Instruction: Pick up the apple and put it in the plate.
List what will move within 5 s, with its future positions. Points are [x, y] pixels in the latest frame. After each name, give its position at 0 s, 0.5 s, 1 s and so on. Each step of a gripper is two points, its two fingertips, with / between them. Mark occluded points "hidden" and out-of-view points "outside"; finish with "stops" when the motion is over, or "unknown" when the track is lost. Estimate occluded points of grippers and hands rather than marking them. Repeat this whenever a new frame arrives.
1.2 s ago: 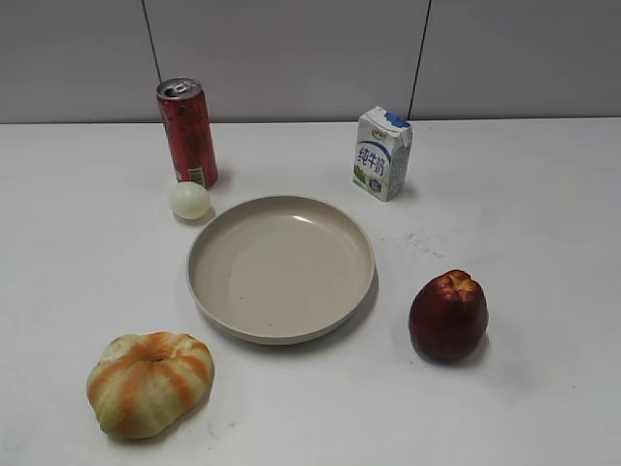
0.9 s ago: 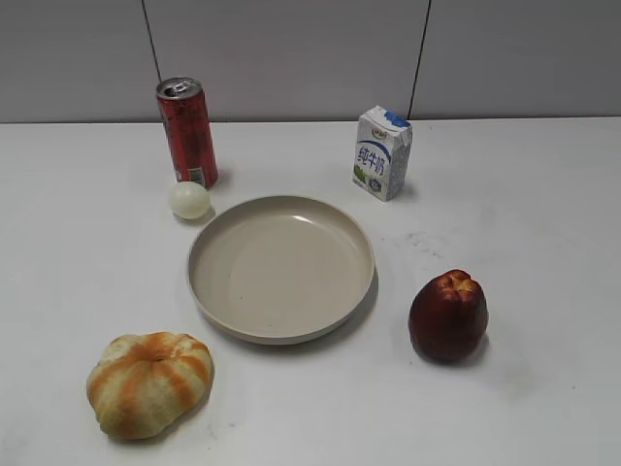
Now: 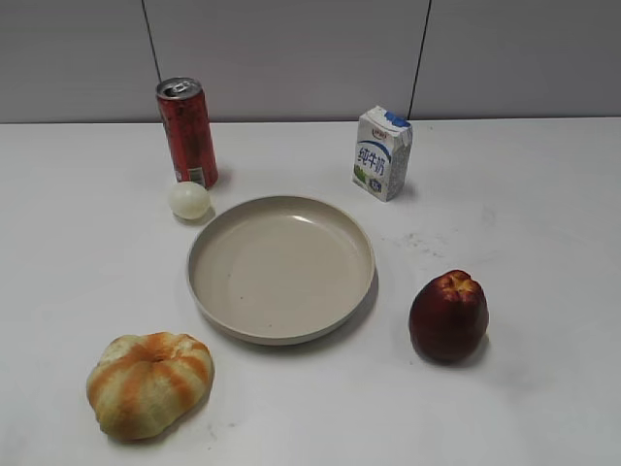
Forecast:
dark red apple: [448, 317] [448, 317] [449, 317] [441, 281] [330, 229] [303, 231] [297, 242] [291, 253] stops
robot's right gripper: outside [478, 290]/[539, 270] [429, 296]/[483, 278] [428, 294]/[478, 279] [304, 209]/[352, 190] [268, 257]/[313, 233] [263, 185]/[318, 160] [410, 153]/[478, 130] outside outside outside

